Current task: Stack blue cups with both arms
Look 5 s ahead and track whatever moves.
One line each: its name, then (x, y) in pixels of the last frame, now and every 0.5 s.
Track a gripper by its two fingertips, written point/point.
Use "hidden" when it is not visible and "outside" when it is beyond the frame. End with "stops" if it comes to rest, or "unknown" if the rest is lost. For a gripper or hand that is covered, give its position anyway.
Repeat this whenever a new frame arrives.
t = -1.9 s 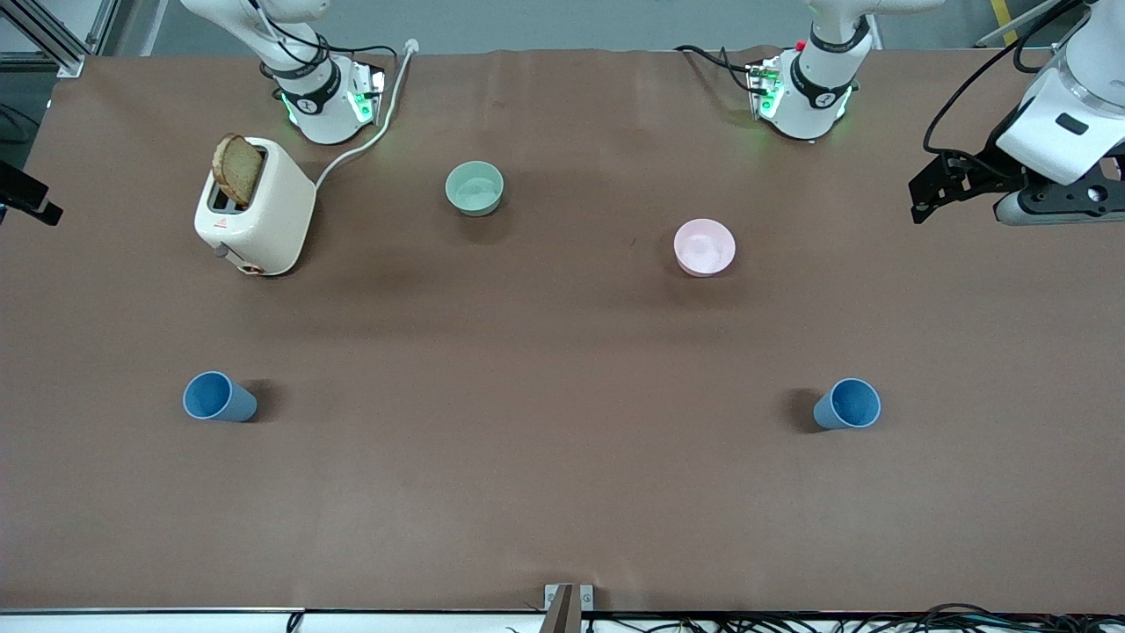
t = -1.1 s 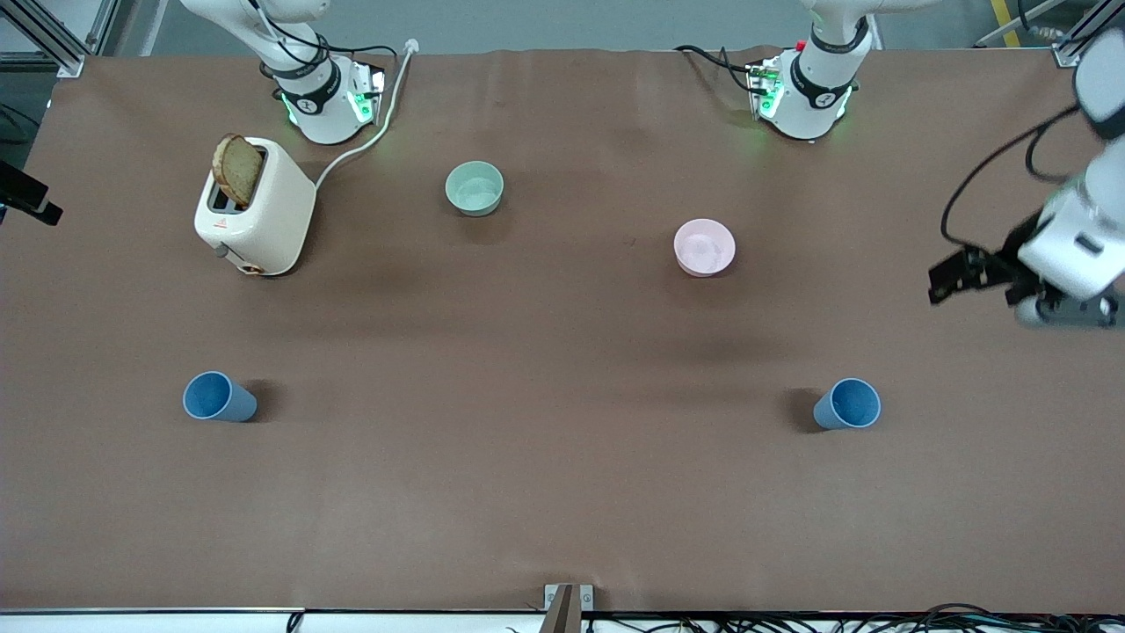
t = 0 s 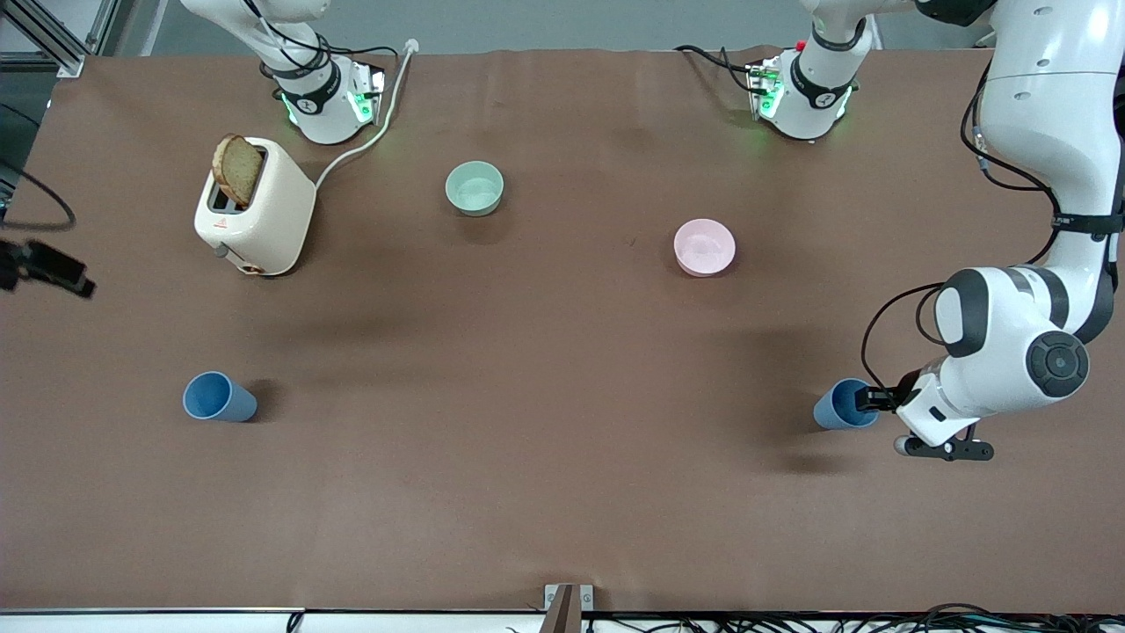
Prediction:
blue cup: (846, 404) (836, 406) (716, 393) (613, 362) (560, 347) stops
blue cup: (220, 397) (220, 397) (220, 397) (220, 397) (217, 399) (231, 399) (328, 383) (475, 355) (506, 351) (537, 346) (556, 343)
robot's left gripper: (860, 406)/(895, 408) (861, 408)/(864, 408) (736, 394)/(738, 394) (603, 344)/(605, 344) (577, 345)/(582, 344) (588, 365)/(630, 353) (802, 339)/(873, 330) (909, 261)/(986, 259) (930, 236)/(1009, 236) (918, 234)/(997, 231) (913, 233)/(991, 230)
robot's right gripper: (17, 282)/(88, 289) (95, 390)/(154, 391) (144, 397)/(196, 394) (168, 398)/(210, 395) (194, 398)/(205, 397) (186, 403)/(188, 403) (300, 386)/(302, 387) (506, 336)/(508, 337) (537, 327)/(539, 328) (533, 331)/(535, 332) (534, 336)/(536, 337)

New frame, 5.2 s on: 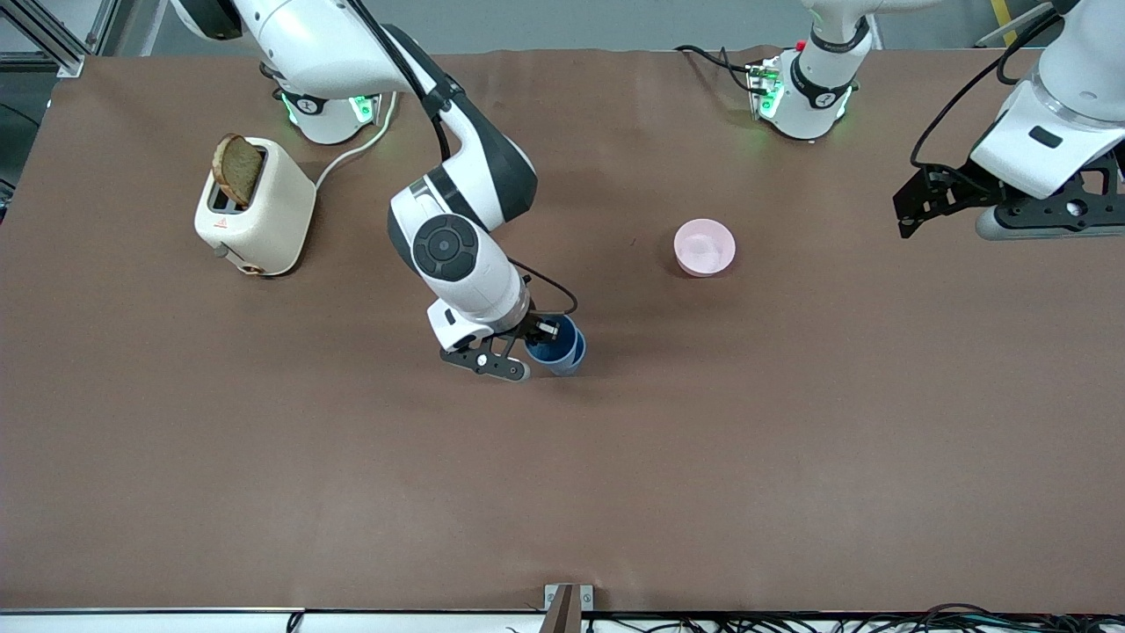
robot's right gripper: (532, 338)/(534, 339) (527, 342)/(529, 342) (527, 340)/(529, 341) (527, 339)/(529, 340) (532, 333)/(534, 333) (534, 331)/(536, 331) (532, 331)/(535, 332) (524, 330)/(542, 334) (417, 352)/(469, 371) (199, 323)/(257, 342) (6, 268)/(72, 277)

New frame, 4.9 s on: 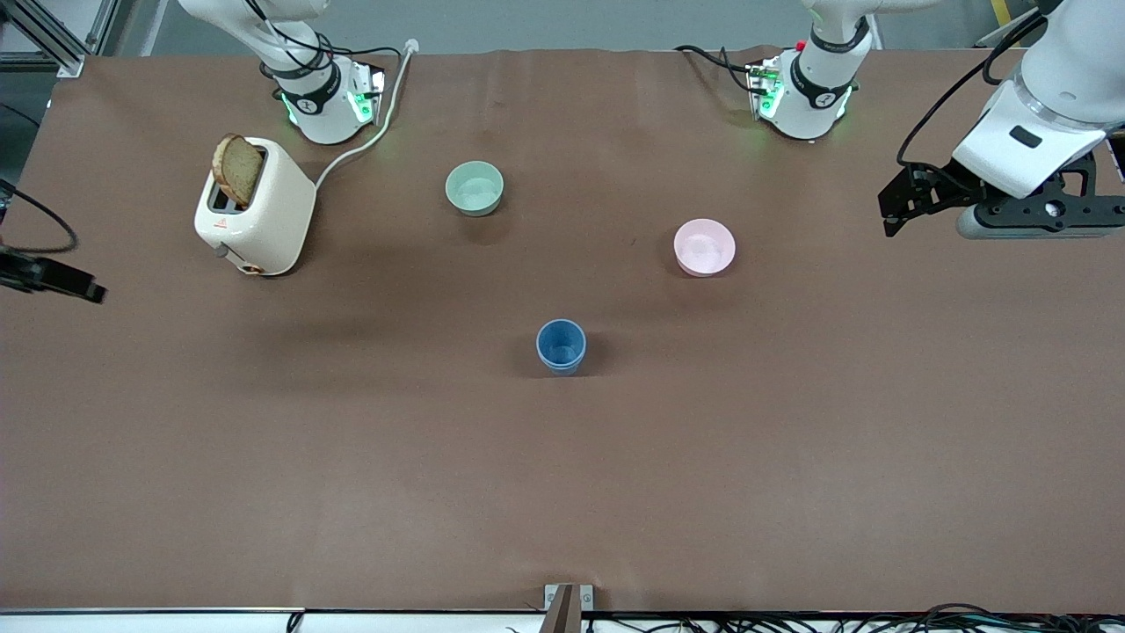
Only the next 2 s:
robot's left gripper: (891, 230)/(968, 230) (895, 230)/(972, 230) (914, 231)/(993, 234) (920, 229)/(1000, 233) (929, 230)/(1009, 233)
robot's right gripper: (38, 287)/(102, 297) outside/(20, 215) outside/(67, 235) (11, 223)/(85, 232) (13, 223)/(87, 231)

